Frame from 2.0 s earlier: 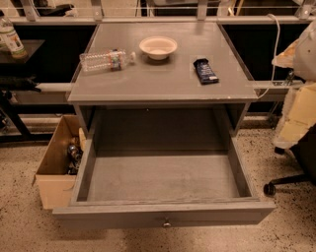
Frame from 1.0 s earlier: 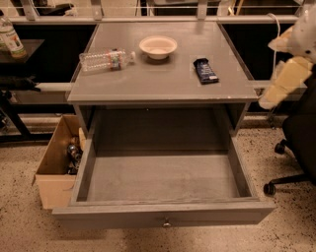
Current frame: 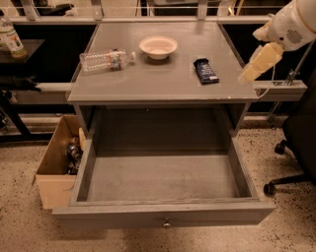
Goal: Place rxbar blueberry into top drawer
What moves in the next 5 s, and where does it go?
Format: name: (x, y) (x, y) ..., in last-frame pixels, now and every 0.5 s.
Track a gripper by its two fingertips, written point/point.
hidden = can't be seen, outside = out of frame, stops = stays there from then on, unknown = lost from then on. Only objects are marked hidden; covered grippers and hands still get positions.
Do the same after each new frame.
robot gripper: (242, 82)/(244, 74) (217, 82)/(222, 75) (198, 85)/(205, 79) (198, 86)/(208, 80) (199, 84)/(210, 80) (199, 80)/(210, 76) (197, 68)/(208, 66) (194, 67)/(206, 64) (192, 65)/(204, 63) (189, 66)/(202, 64) (187, 72)/(202, 69)

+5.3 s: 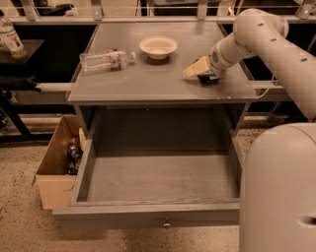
dark blue rxbar blueberry: (206, 71) (206, 71) (204, 72) (206, 65) (207, 53) (201, 55) (195, 62) (177, 82) (170, 96) (169, 105) (169, 124)
robot gripper: (185, 75)/(202, 72) (187, 75)/(202, 72) (193, 73)/(199, 70) (196, 66)/(200, 62) (196, 54)/(199, 50) (190, 56)/(194, 51) (184, 64)/(187, 58) (166, 86)/(170, 74) (159, 100)/(164, 86) (158, 110)/(164, 96) (158, 128)/(164, 114)

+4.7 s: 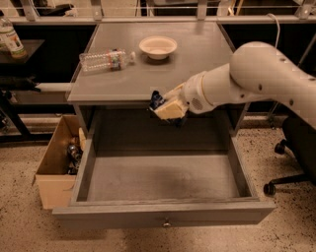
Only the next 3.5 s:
dark blue rxbar blueberry: (168, 109) (170, 132) (174, 151) (176, 157) (178, 163) (178, 165) stops
robot gripper: (157, 114)/(163, 99) (158, 135)/(165, 122) (163, 154)/(168, 143) (165, 159)/(171, 149) (167, 165)/(172, 156) (167, 167)/(173, 158) stops

